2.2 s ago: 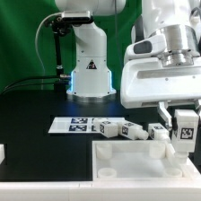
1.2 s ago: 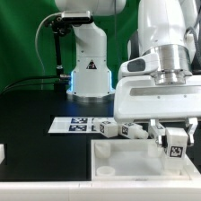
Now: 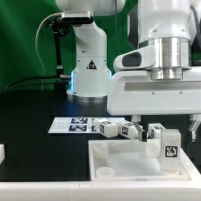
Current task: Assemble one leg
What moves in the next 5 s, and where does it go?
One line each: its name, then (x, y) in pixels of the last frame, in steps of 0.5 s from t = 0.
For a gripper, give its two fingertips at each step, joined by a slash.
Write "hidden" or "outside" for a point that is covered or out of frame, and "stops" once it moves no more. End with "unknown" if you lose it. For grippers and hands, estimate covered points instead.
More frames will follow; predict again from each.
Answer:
white table leg with markers: (171, 153) (171, 153) (171, 153) (171, 153) (174, 155) (174, 156) (174, 156) (176, 156) stops
gripper: (148, 141)/(186, 140) (153, 142)/(192, 142) (161, 144)/(184, 145) (165, 143)/(179, 146) (167, 145)/(174, 150) (161, 144)/(194, 151) (158, 147)/(197, 148) (168, 147)/(187, 149) (168, 146)/(182, 151) (171, 145)/(180, 153) (164, 143)/(199, 153)

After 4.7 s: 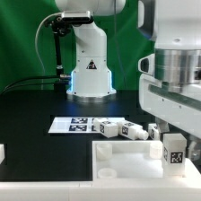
gripper: (169, 144)/(185, 155) (163, 144)/outside (165, 147)/(197, 149) (168, 147)/(186, 151) (172, 146)/(180, 154) (172, 145)/(180, 156) (159, 147)/(193, 157) (158, 151)/(198, 153) (168, 151)/(185, 154) (170, 150)/(183, 156) (176, 150)/(178, 157)

